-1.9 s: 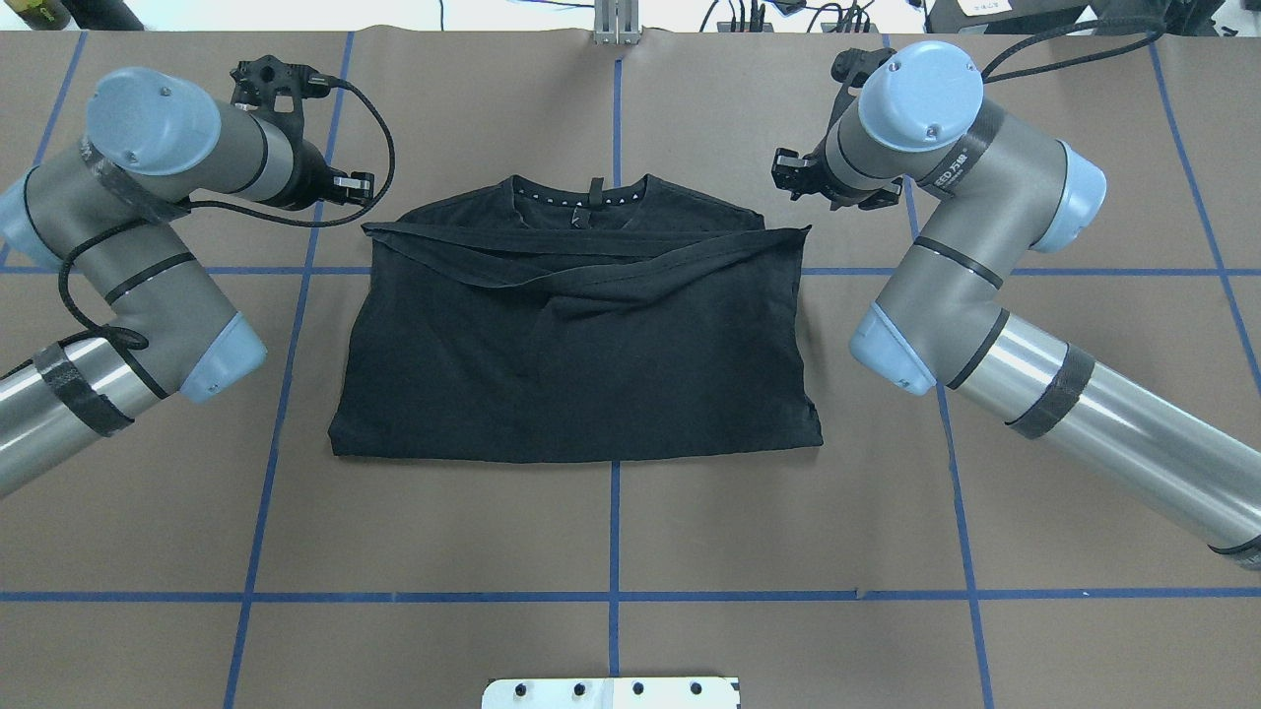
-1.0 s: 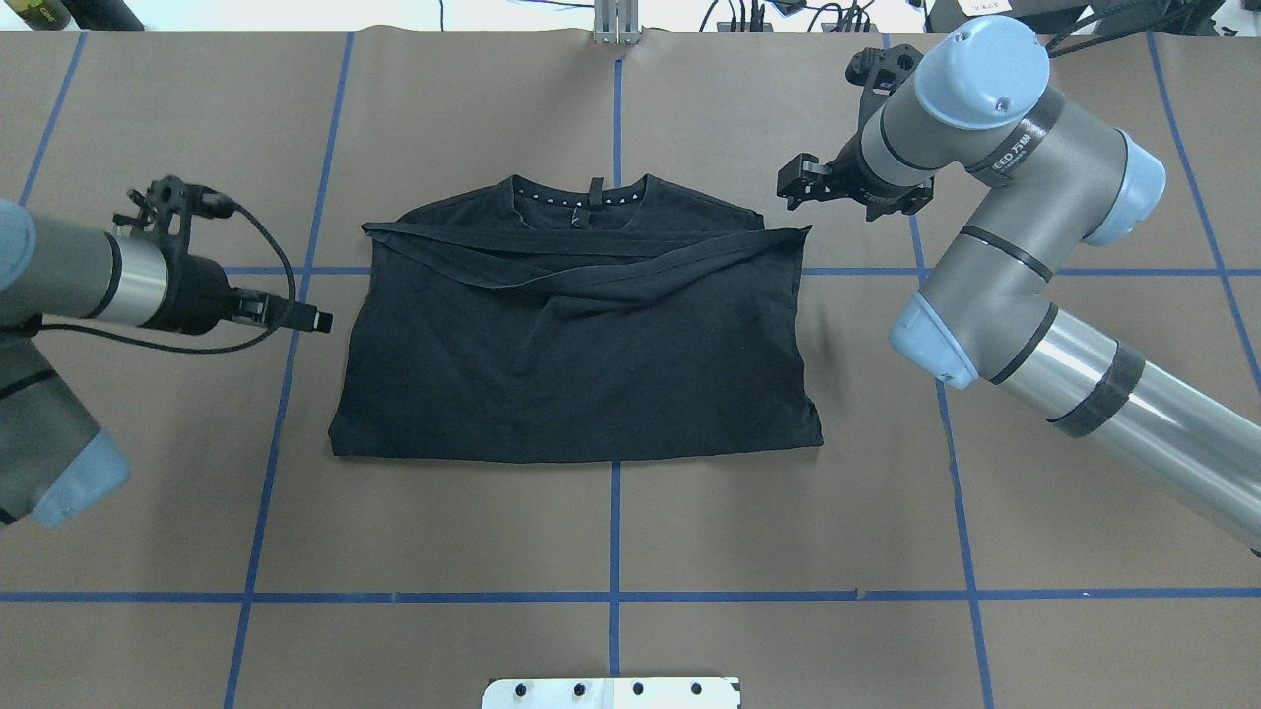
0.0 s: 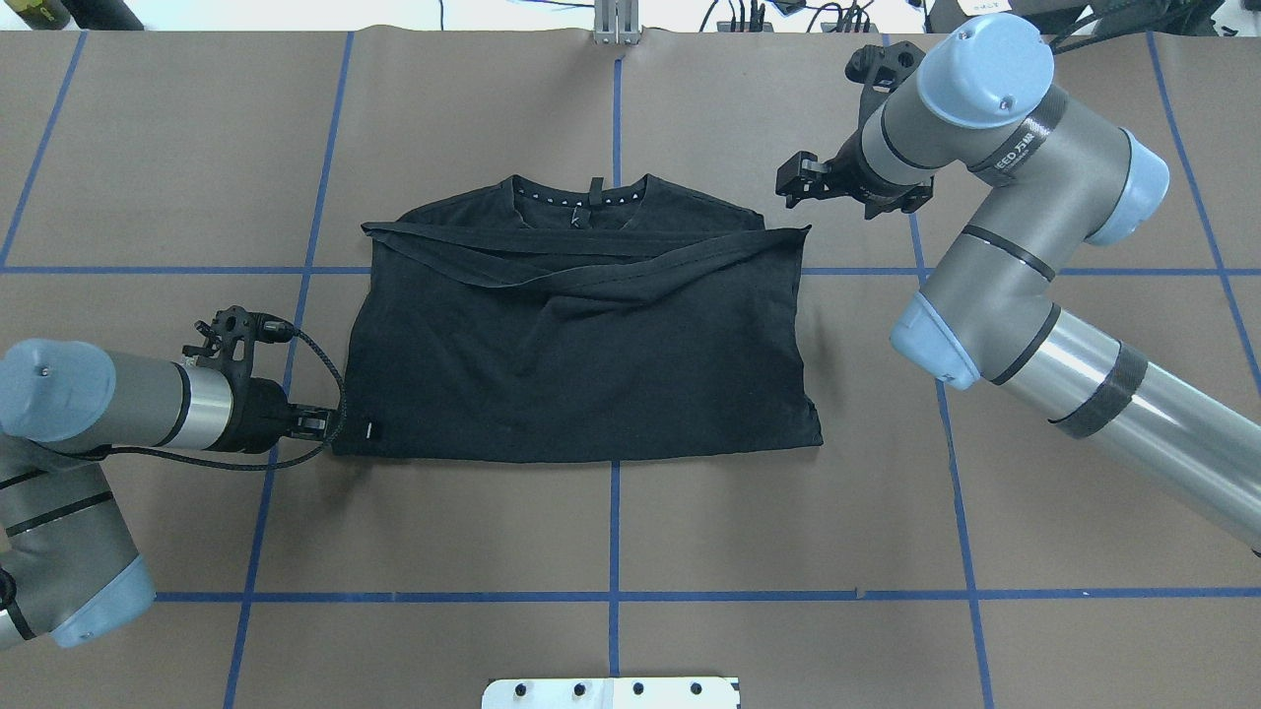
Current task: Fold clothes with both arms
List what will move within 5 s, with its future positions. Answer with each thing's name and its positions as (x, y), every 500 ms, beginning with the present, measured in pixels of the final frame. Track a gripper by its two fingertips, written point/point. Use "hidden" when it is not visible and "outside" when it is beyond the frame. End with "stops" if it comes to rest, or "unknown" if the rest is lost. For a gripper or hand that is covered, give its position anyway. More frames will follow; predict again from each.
black T-shirt: (577, 333) (577, 333) (576, 334) (564, 332) (539, 300) (513, 273) (487, 260) (460, 246) (449, 240) stops
robot's left gripper: (335, 424)/(383, 432) (353, 431)/(380, 435) (360, 435)/(373, 437) (330, 415)/(331, 416) (307, 278)/(308, 278) (282, 143)/(283, 143) (237, 100)/(250, 107) (182, 72)/(235, 104) (171, 86)/(232, 117) stops
robot's right gripper: (791, 202)/(863, 212) (791, 203)/(863, 213) (790, 202)/(862, 212) (789, 205)/(861, 215) (786, 209)/(857, 220) (779, 210)/(851, 220) (770, 219)/(842, 228) (714, 227)/(785, 239) (628, 243)/(693, 265) (606, 277)/(663, 299) (608, 285)/(653, 302)

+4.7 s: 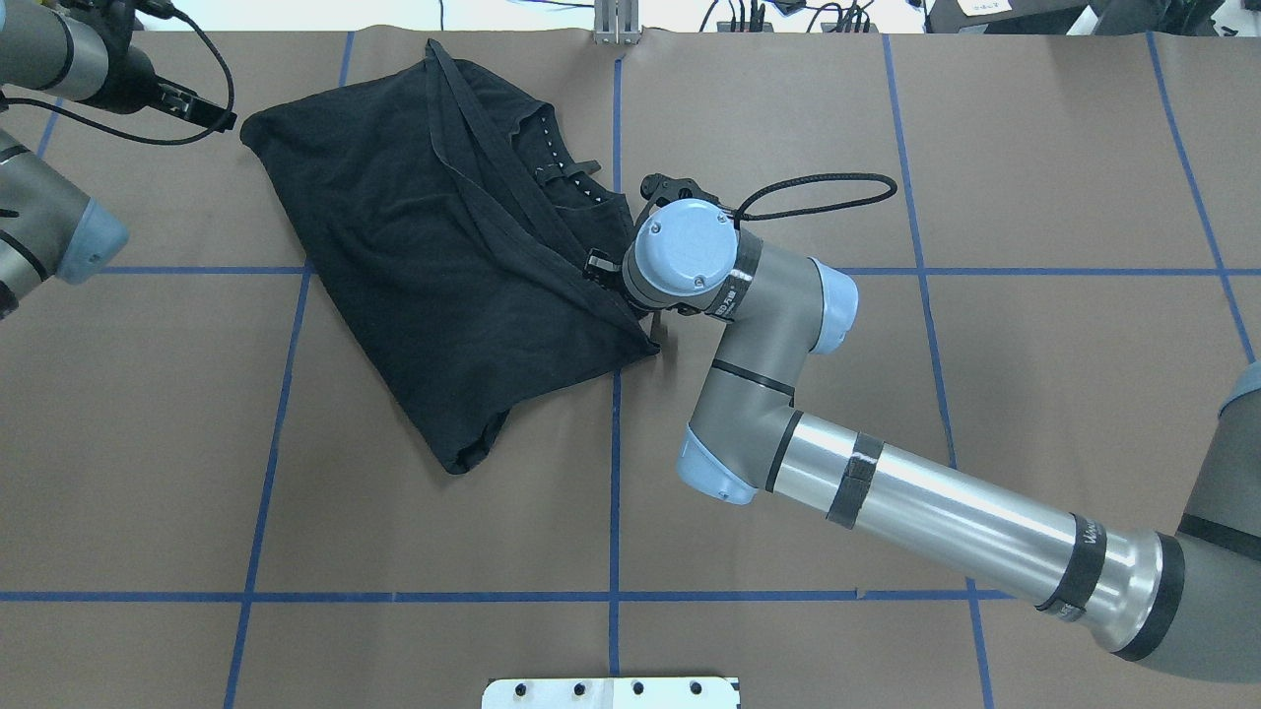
black T-shirt: (449, 240) (449, 240) (449, 240) (485, 265) (517, 317) (525, 344) (527, 351) stops
robot's right gripper: (606, 283)/(659, 302) (614, 288)/(645, 300) (631, 288)/(633, 288) (677, 309)/(679, 310) (667, 427)/(669, 428) (652, 492)/(654, 493) (655, 465)/(682, 470) (598, 395)/(675, 407) (569, 358)/(608, 364) (561, 299)/(598, 304) (554, 285)/(585, 290)

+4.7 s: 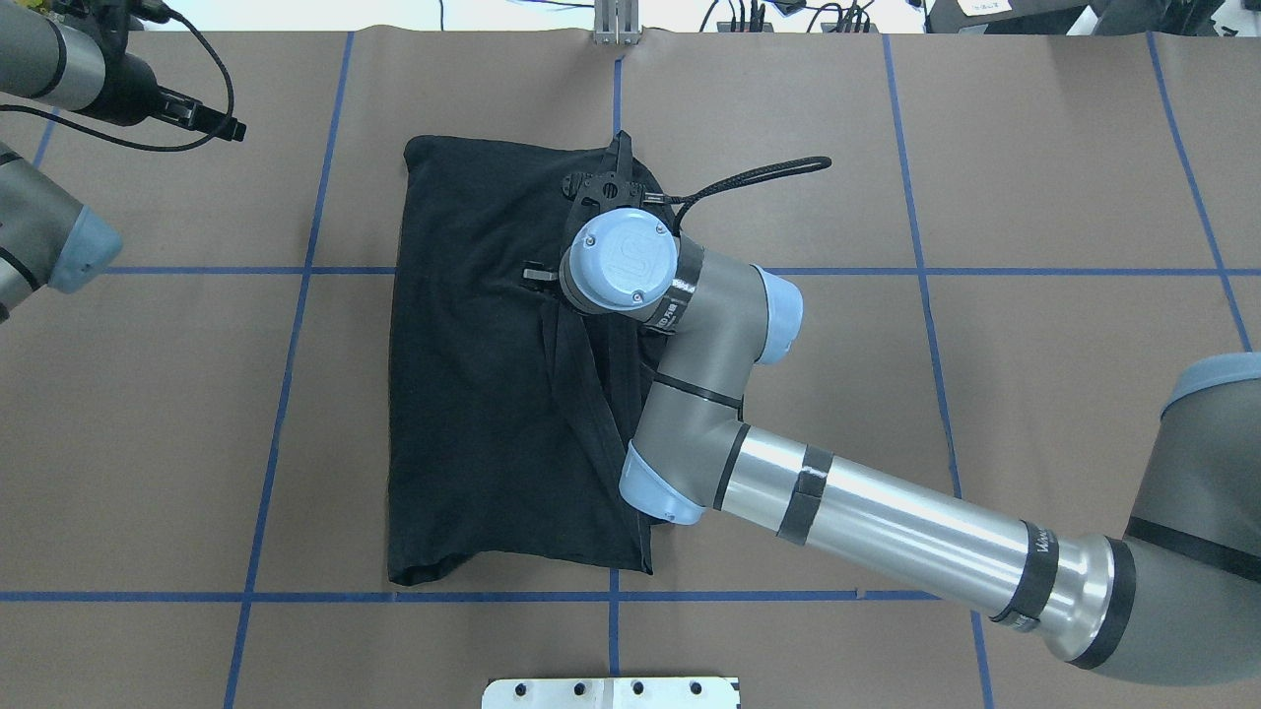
robot's right gripper: (557, 290)/(592, 295) (555, 285)/(583, 289) (564, 286)/(567, 287) (587, 291)/(589, 292) (647, 315)/(649, 315) (654, 309)/(664, 310) (613, 294)/(670, 304) (591, 404)/(666, 422) (606, 492)/(670, 503) (618, 519)/(655, 524) (626, 521)/(650, 524)

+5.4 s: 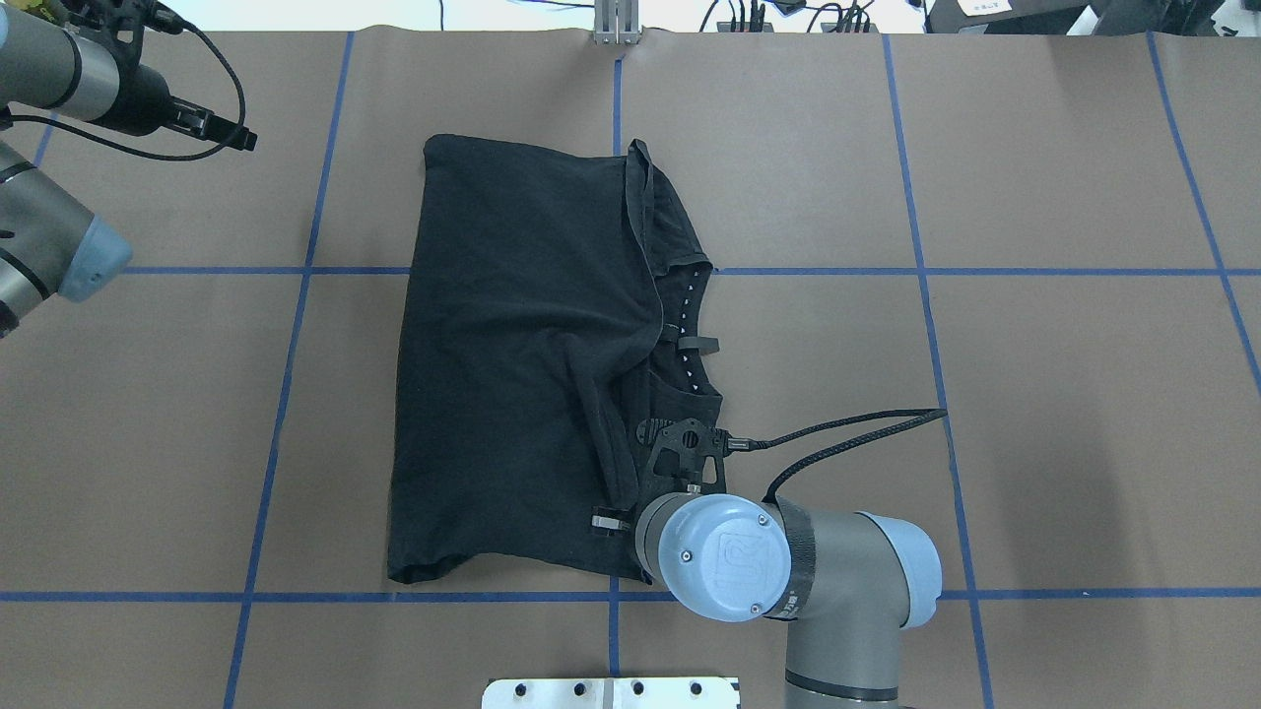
black T-shirt: (544, 362) (546, 362) (551, 369) (563, 386) stops
robot's left gripper: (196, 120)/(255, 143) (196, 120)/(255, 143) (196, 120)/(255, 143) (196, 120)/(255, 142) (201, 117)/(260, 137) (245, 201)/(304, 207) (335, 377)/(394, 368) (396, 497)/(455, 474) (410, 546)/(469, 518) (412, 569)/(471, 541) (411, 580)/(471, 552)
robot's right gripper: (637, 522)/(637, 522) (656, 507)/(656, 507) (685, 544)/(685, 544) (694, 577)/(694, 577) (681, 514)/(720, 519) (694, 412)/(771, 424) (712, 380)/(789, 392) stops

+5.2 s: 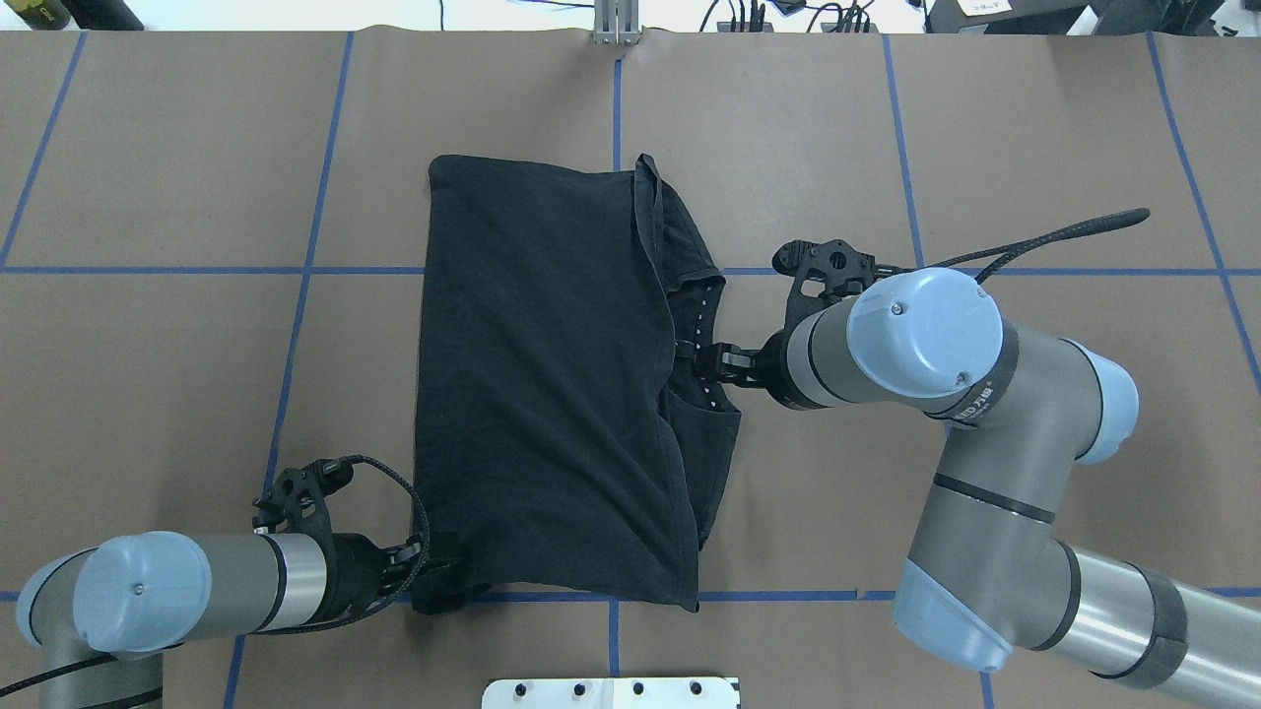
black T-shirt: (564, 386) (564, 386) (564, 386) (564, 386) (564, 386) (564, 386) (564, 386) (564, 386) (564, 388) (567, 406) (574, 473)
robot's left gripper: (417, 579)/(472, 554) (448, 568)/(455, 565) (449, 566)/(450, 566) (450, 567)/(451, 566) (450, 567)/(451, 566) (450, 566)/(451, 566) (451, 566)/(452, 566) (451, 566)/(452, 566) (453, 567)/(454, 566) (465, 581)/(466, 580) (448, 627)/(449, 626)
robot's right gripper: (713, 376)/(790, 388) (713, 378)/(791, 390) (700, 413)/(775, 427) (675, 471)/(746, 490) (666, 502)/(727, 520) (670, 510)/(716, 523) (674, 515)/(712, 526) (684, 519)/(688, 520) (680, 518)/(684, 519) (680, 506)/(684, 507) (699, 581)/(704, 582)

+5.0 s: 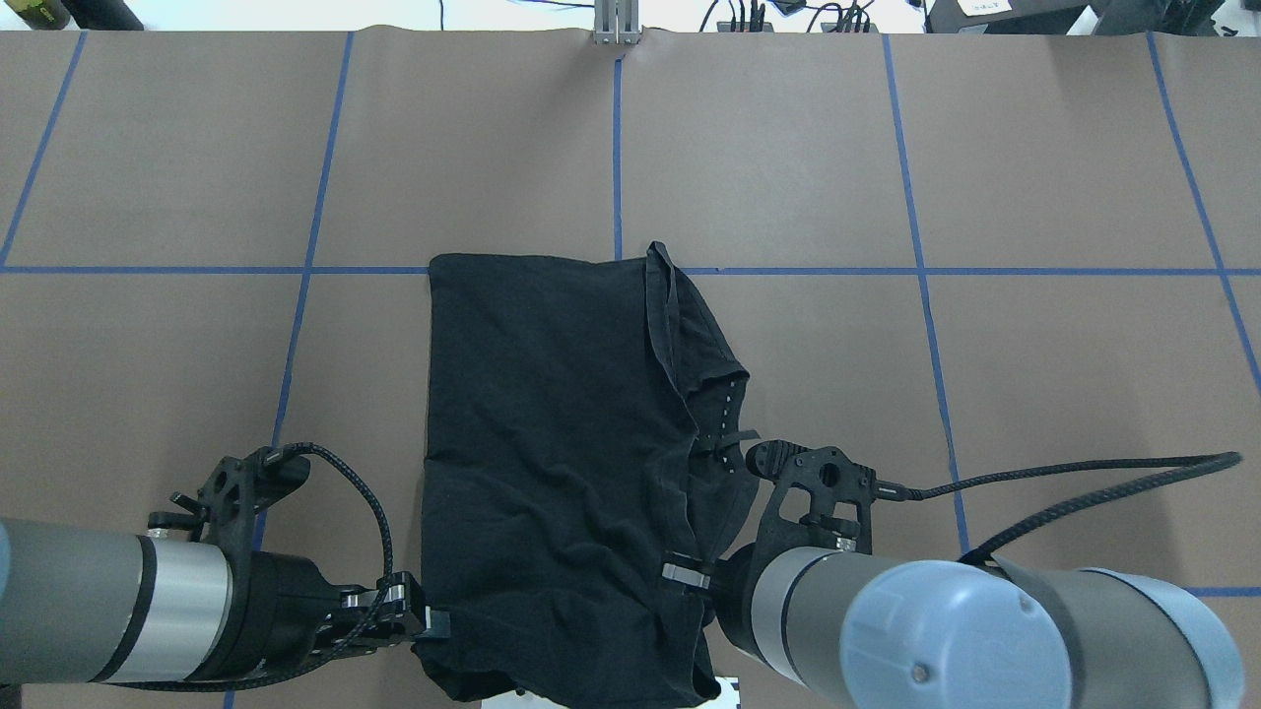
black T-shirt: (573, 471) (584, 478) (587, 418) (589, 402) (591, 386) (590, 375) stops
robot's left gripper: (451, 622)/(452, 622) (445, 562)/(446, 562) (459, 411)/(460, 411) (450, 345)/(451, 344) (457, 320)/(458, 319) (446, 313)/(457, 310) (418, 296)/(475, 281) (379, 279)/(447, 272) stops
robot's right gripper: (697, 573)/(702, 574) (707, 540)/(712, 542) (695, 417)/(699, 418) (686, 345)/(689, 346) (687, 312)/(690, 314) (685, 292)/(688, 293) (660, 251)/(703, 265) (605, 276)/(686, 300) (580, 381)/(645, 392) (586, 347)/(613, 350) (625, 246)/(625, 246)

